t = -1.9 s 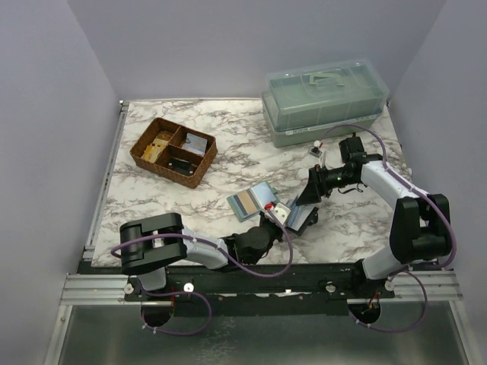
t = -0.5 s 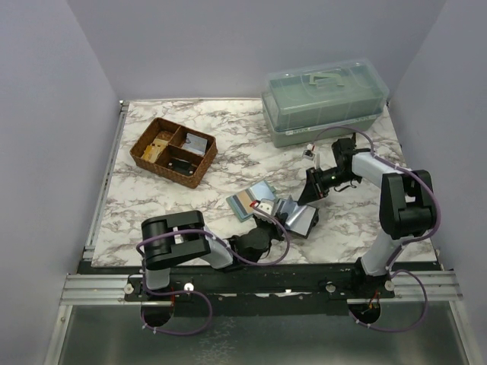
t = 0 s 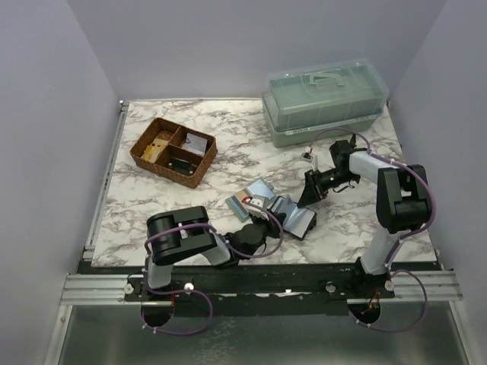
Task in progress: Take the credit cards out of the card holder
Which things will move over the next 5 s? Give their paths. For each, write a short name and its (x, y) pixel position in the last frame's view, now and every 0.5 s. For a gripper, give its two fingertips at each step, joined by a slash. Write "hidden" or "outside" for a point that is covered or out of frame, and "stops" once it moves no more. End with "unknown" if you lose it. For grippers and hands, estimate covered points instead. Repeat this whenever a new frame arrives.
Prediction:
black card holder with clear blue sleeves: (294, 217) (293, 223) (292, 223) (289, 224) (292, 214) (294, 201) (291, 193) (292, 189) (299, 188) (301, 187) (303, 185)
pale silver credit card: hidden hidden hidden hidden hidden hidden (289, 190) (293, 187) (295, 186) (299, 186) (301, 184)
robot's left gripper: (285, 213)/(285, 213) (281, 213)/(284, 214) (286, 213)/(289, 214) (287, 214)/(287, 214) (289, 206)/(289, 206) (286, 188)/(286, 188) (287, 186)/(287, 186) (294, 182)/(294, 182) (295, 181)/(295, 181) (300, 181)/(300, 181) (302, 179)/(302, 179)
robot's right gripper: (297, 206)/(299, 205) (297, 215)/(300, 212) (297, 216)/(300, 212) (299, 213)/(303, 208) (293, 191)/(295, 188) (294, 195)/(296, 195) (293, 193)/(296, 194) (297, 189)/(297, 190) (301, 187)/(300, 187) (305, 186)/(303, 187) (306, 185)/(306, 185)

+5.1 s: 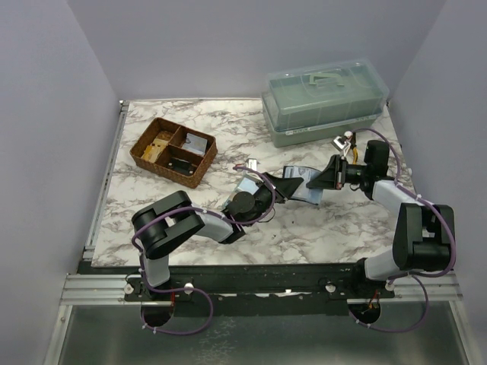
robot's left gripper: (302, 179)/(302, 179) (301, 180)/(303, 180) (296, 181)/(296, 181) (290, 180)/(290, 180) (290, 179)/(290, 179) (296, 183)/(296, 183) (301, 183)/(301, 183) (304, 179)/(304, 179) (298, 181)/(298, 181) (296, 181)/(296, 181) (303, 181)/(303, 181)

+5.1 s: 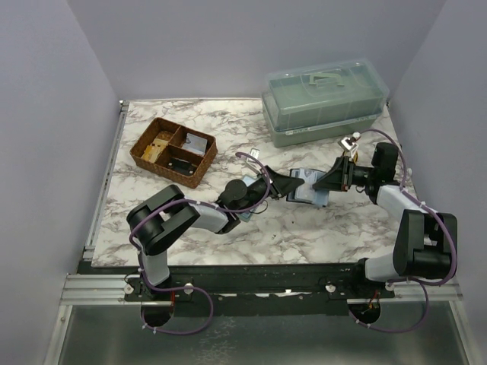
robot's left gripper: (304, 181)/(304, 181) (305, 180)/(305, 180) (301, 185)/(301, 185) (293, 183)/(293, 183) (296, 180)/(296, 180) (301, 184)/(301, 184) (307, 181)/(307, 181) (302, 184)/(302, 184) (302, 185)/(302, 185) (306, 184)/(306, 184) (297, 185)/(301, 183)

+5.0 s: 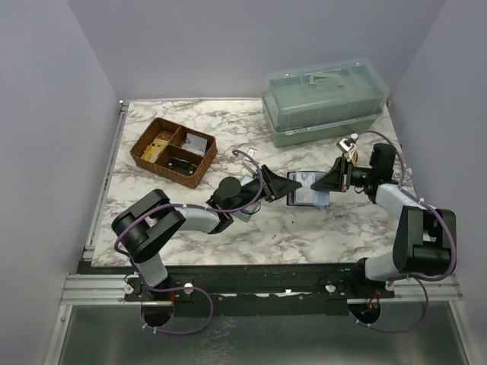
robot's left gripper: (297, 185)/(300, 183) (275, 191)/(281, 190) (283, 196)/(287, 193) (286, 193)/(290, 191) (291, 190)/(294, 188) (294, 192)/(295, 189) (294, 192)/(295, 189) (294, 192)/(295, 190) (294, 192)/(294, 191) (295, 190)/(295, 190) (288, 189)/(288, 189)

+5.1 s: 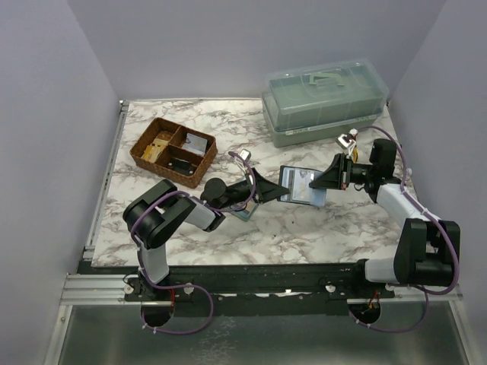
black card holder with clear blue sleeves: (302, 186) (295, 180) (296, 191) (298, 207) (294, 214) (289, 215) stops
pale silver credit card: (302, 186) (305, 180) (310, 178) (315, 176) (317, 176) (314, 179) (305, 183) (303, 185) (271, 172) (213, 148) (196, 143)
robot's left gripper: (288, 189)/(288, 189) (279, 182)/(279, 182) (278, 189)/(278, 189) (285, 215)/(285, 215) (277, 215)/(281, 211) (264, 210)/(274, 207) (279, 180)/(291, 182) (296, 188)/(300, 188) (276, 183)/(276, 183) (208, 138)/(208, 138) (194, 140)/(194, 140)
robot's right gripper: (310, 184)/(310, 184) (314, 181)/(314, 181) (325, 176)/(325, 176) (325, 177)/(325, 177) (325, 178)/(325, 178) (324, 179)/(324, 179) (313, 185)/(313, 185) (310, 187)/(310, 187) (312, 185)/(310, 180) (314, 189)/(314, 180) (315, 190)/(315, 181)

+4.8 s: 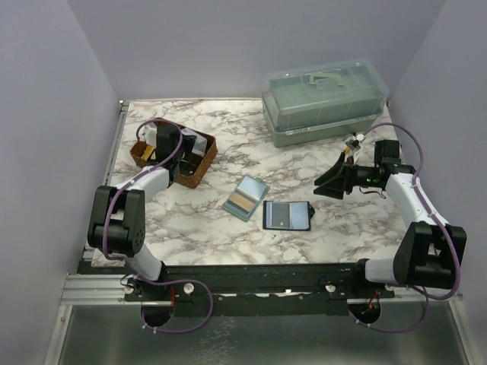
black card holder with clear blue sleeves: (287, 215) (287, 215) (287, 215) (287, 215) (287, 215) (287, 215) (287, 215) (290, 215) (294, 215) (297, 214) (298, 214)
robot's left gripper: (194, 137)/(194, 137) (193, 144)/(196, 132) (191, 145)/(197, 126) (246, 194)/(255, 187) (266, 221)/(273, 218) (273, 215)/(278, 213) (274, 212)/(280, 210) (279, 211)/(285, 209) (285, 214)/(291, 211) (287, 207)/(291, 204) (280, 206)/(286, 200)
robot's right gripper: (314, 190)/(315, 181) (316, 190)/(317, 182) (316, 192)/(317, 183) (306, 204)/(305, 192) (294, 207)/(294, 206) (293, 207)/(294, 207) (294, 208)/(294, 208) (293, 208)/(294, 208) (294, 207)/(296, 206) (293, 204)/(300, 202) (296, 202)/(300, 200)

